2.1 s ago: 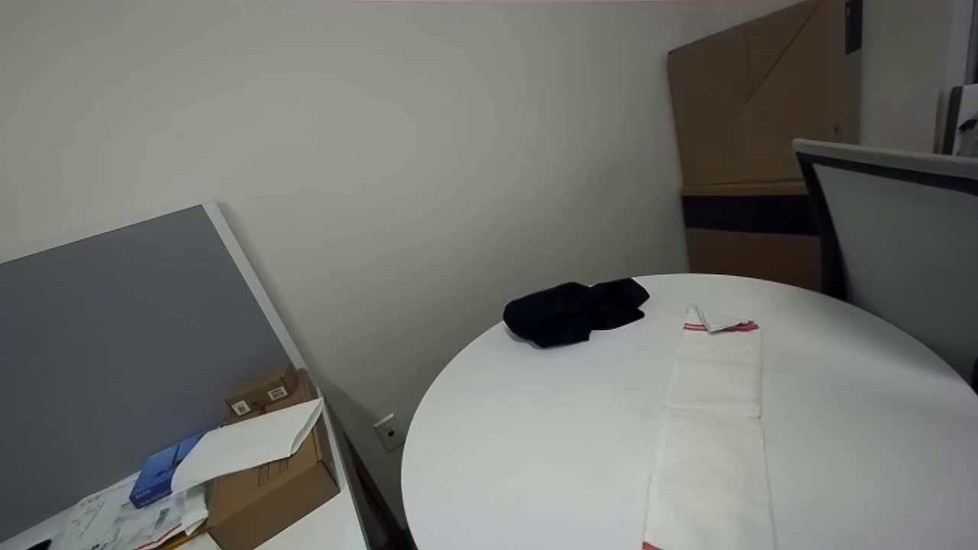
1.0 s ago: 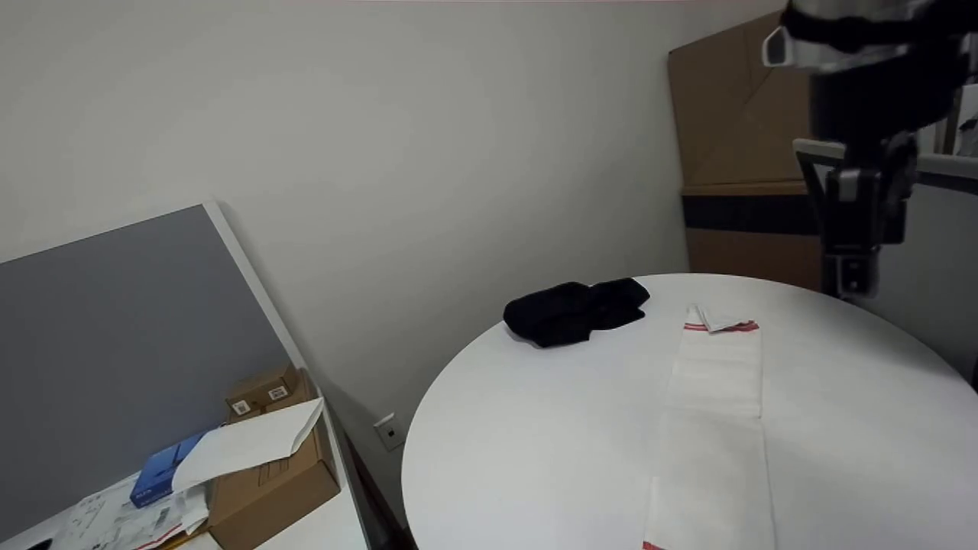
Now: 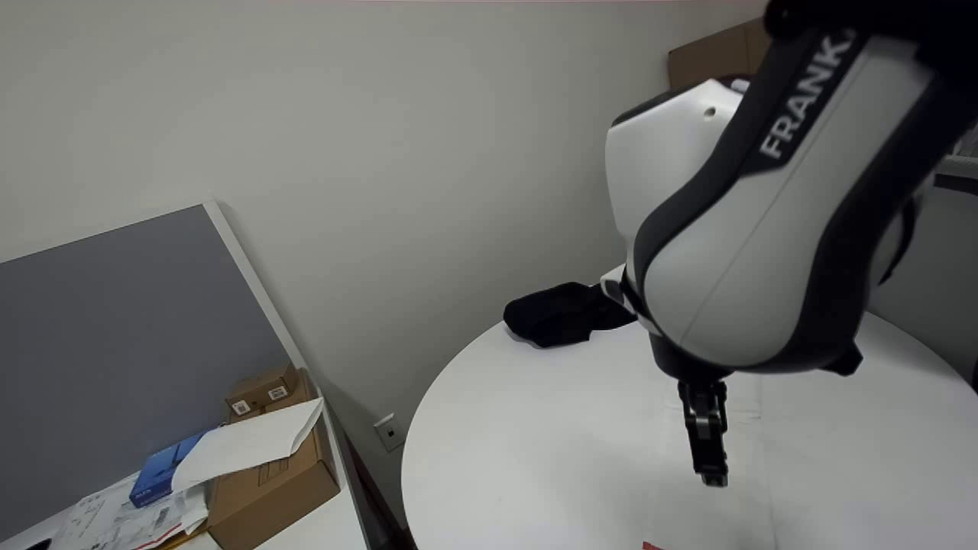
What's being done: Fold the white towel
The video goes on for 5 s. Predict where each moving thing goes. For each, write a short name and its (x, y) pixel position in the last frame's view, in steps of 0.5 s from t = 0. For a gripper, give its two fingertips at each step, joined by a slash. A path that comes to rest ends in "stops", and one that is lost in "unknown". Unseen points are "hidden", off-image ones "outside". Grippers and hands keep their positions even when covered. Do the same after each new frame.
white towel with red stripes: (714, 455) (714, 455) (714, 455) (714, 455) (714, 455) (713, 459) (687, 474) (642, 484) (624, 448) (636, 405) (648, 359)
gripper: (705, 411)/(711, 478) (691, 517)/outside outside outside outside outside (633, 536)/(634, 543) (548, 518)/(549, 525) (564, 381)/(565, 387) (626, 296)/(627, 300) (643, 223)/(644, 226)

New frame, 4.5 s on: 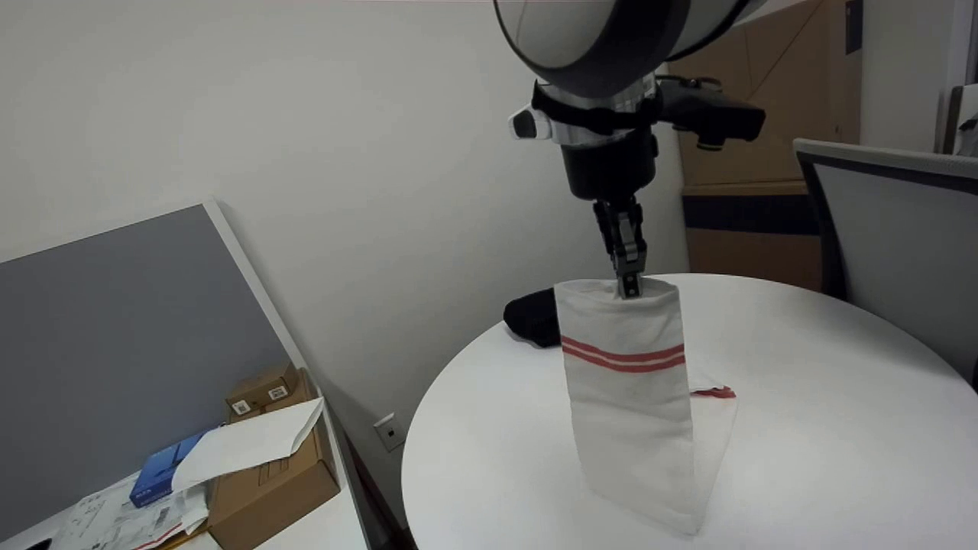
white towel with red stripes: (637, 402) (649, 359) (671, 365) (648, 379) (625, 392) (608, 388) (612, 358) (636, 322) (672, 314) (696, 328) (703, 339)
gripper: (628, 291)/(630, 295) (645, 222)/(646, 225) (671, 247)/(672, 250) (676, 276)/(678, 278) (596, 284)/(598, 287) (536, 281)/(539, 285) (563, 245)/(565, 248) (612, 172)/(613, 175) (673, 175)/(674, 177) (727, 189)/(728, 191) (736, 190)/(738, 192)

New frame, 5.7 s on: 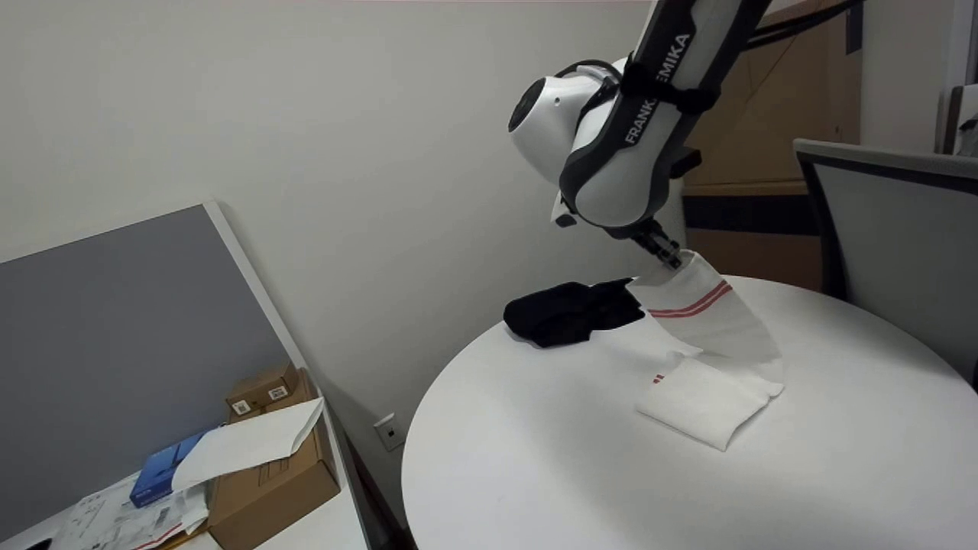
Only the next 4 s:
white towel with red stripes: (714, 356) (702, 383) (695, 396) (694, 396) (700, 390) (720, 378) (734, 392) (740, 399) (740, 399)
gripper: (672, 260)/(675, 262) (657, 324)/(659, 326) (646, 372)/(647, 375) (666, 362)/(667, 365) (703, 341)/(703, 344) (761, 311)/(764, 319) (780, 292)/(789, 318) (755, 288)/(763, 319) (728, 291)/(706, 325)

